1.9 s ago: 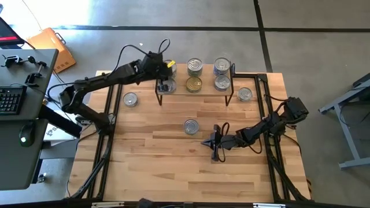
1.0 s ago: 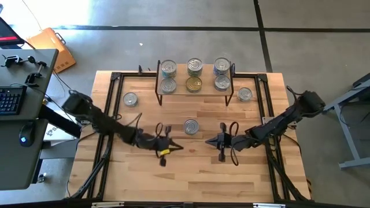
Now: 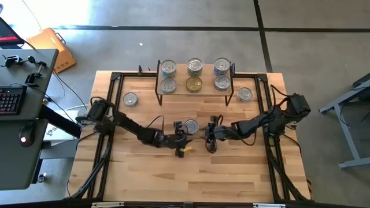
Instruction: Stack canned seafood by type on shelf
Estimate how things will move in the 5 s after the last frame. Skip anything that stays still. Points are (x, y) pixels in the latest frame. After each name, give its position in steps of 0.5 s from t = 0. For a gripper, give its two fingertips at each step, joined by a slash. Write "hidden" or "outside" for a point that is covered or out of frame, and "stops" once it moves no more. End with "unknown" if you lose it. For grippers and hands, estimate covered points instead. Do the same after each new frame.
short silver can: (191, 127) (191, 127) (187, 137) (187, 140) (185, 142) (186, 140) (197, 124) (195, 96) (193, 84) stops
robot's left gripper: (192, 135)/(192, 139) (190, 134)/(190, 134) (188, 145)/(188, 145) (187, 144)/(187, 144) (182, 146)/(182, 146) (182, 144)/(182, 145) (178, 138)/(178, 139) stops
robot's right gripper: (200, 137)/(200, 131) (203, 149)/(202, 143) (199, 152)/(197, 146) (198, 149)/(195, 139) (192, 145)/(189, 136) (188, 145)/(186, 141) (198, 130)/(197, 126) (196, 89)/(197, 85) (193, 93)/(193, 86) (195, 89)/(196, 82) (196, 90)/(198, 81)

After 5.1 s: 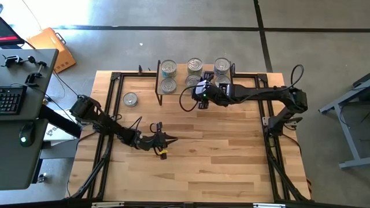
short silver can: (193, 83) (186, 96) (175, 121) (166, 130) (163, 130) (164, 130) (172, 129) (184, 129) (188, 125) (190, 127) (190, 129)
robot's left gripper: (177, 139)/(178, 140) (178, 138)/(178, 139) (181, 129)/(181, 130) (174, 135)/(174, 136) (156, 124)/(160, 133) (164, 125)/(166, 135) (185, 134)/(186, 137) (190, 125)/(192, 127) (191, 119)/(193, 120) (195, 121)/(195, 122) (196, 127)/(196, 129)
robot's right gripper: (197, 90)/(198, 81) (200, 86)/(201, 81) (200, 103)/(200, 99) (199, 141)/(198, 137) (199, 142)/(199, 137) (199, 140)/(199, 136) (200, 148)/(199, 143) (197, 145)/(194, 140) (199, 135)/(196, 133) (194, 133)/(191, 134) (191, 133)/(189, 134)

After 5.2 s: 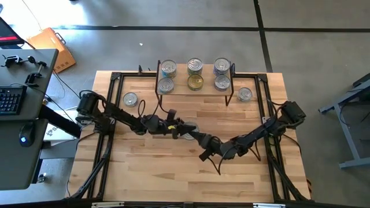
short silver can: (190, 131) (191, 127) (190, 135) (201, 137) (213, 157) (218, 162) (214, 159) (209, 155) (206, 153) (205, 152) (199, 153)
robot's left gripper: (196, 126)/(196, 128) (196, 120)/(196, 124) (196, 115)/(196, 118) (191, 130)/(186, 141) (192, 151)/(190, 162) (209, 155)/(208, 165) (206, 152)/(206, 162) (208, 153)/(208, 158) (205, 142)/(204, 146) (204, 152)/(203, 157) (198, 149)/(197, 154)
robot's right gripper: (191, 133)/(190, 133) (192, 135)/(191, 133) (191, 139)/(191, 138) (200, 141)/(201, 138) (215, 160)/(215, 155) (219, 165)/(218, 160) (215, 163)/(214, 158) (213, 162)/(212, 156) (208, 161)/(206, 150) (207, 158)/(206, 147) (202, 149)/(202, 139)

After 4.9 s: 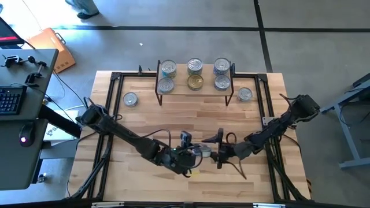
short silver can: (202, 151) (198, 129) (196, 93) (195, 81) (195, 82) (195, 82) (192, 93) (185, 118) hidden hidden hidden
robot's left gripper: (199, 149)/(198, 154) (193, 133)/(193, 137) (191, 80)/(190, 83) (193, 78)/(192, 83) (195, 77)/(195, 86) (200, 76)/(200, 87) (204, 76)/(204, 87) (192, 91)/(192, 103) (173, 126)/(174, 135) (154, 137)/(159, 146) (160, 145)/(164, 153)
robot's right gripper: (201, 151)/(202, 141) (211, 143)/(214, 134) (212, 144)/(215, 135) (212, 144)/(215, 135) (212, 144)/(215, 135) (212, 144)/(215, 135) (212, 144)/(215, 135) (211, 143)/(214, 134) (209, 149)/(210, 139) (208, 145)/(209, 136) (207, 145)/(209, 136)

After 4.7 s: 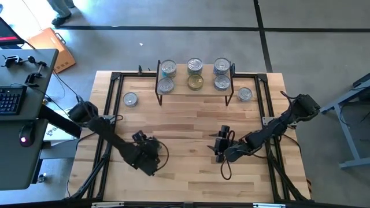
short silver can: hidden hidden (187, 136) (188, 135) (187, 138) (191, 146) (197, 107) (198, 91) (197, 84) stops
robot's left gripper: (150, 139)/(156, 148) (170, 148)/(172, 152) (194, 133)/(195, 136) (196, 131)/(196, 133) (196, 131)/(196, 134) (196, 122)/(195, 128) (177, 131)/(179, 139) (172, 130)/(176, 138) stops
robot's right gripper: (208, 145)/(209, 136) (206, 147)/(207, 138) (201, 160)/(198, 155) (195, 139)/(192, 141) (192, 139)/(190, 140) (193, 154)/(191, 153) (200, 116)/(200, 112) (196, 87)/(195, 83) (197, 88)/(196, 80) stops

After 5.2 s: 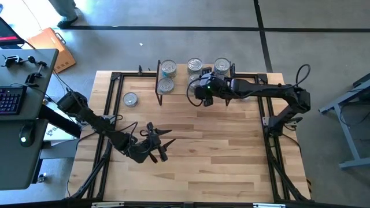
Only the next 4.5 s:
silver pull-tab can: (245, 94) hidden (245, 94) (245, 94) (245, 94) (245, 94) hidden hidden (210, 129) (186, 134)
robot's left gripper: (172, 131)/(176, 138) (171, 133)/(175, 141) (171, 133)/(174, 141) (171, 133)/(174, 140) (171, 133)/(174, 140) (171, 133)/(174, 140) (171, 133)/(175, 140) (171, 133)/(175, 140) (171, 133)/(175, 141) (173, 140)/(175, 149)
robot's right gripper: (198, 90)/(197, 80) (210, 132)/(207, 122) (244, 129)/(246, 121) (246, 111)/(249, 109) (247, 102)/(247, 102) (243, 98)/(243, 98) (243, 103)/(243, 103) (239, 112)/(239, 112) (217, 132)/(217, 132) (185, 138)/(185, 138)

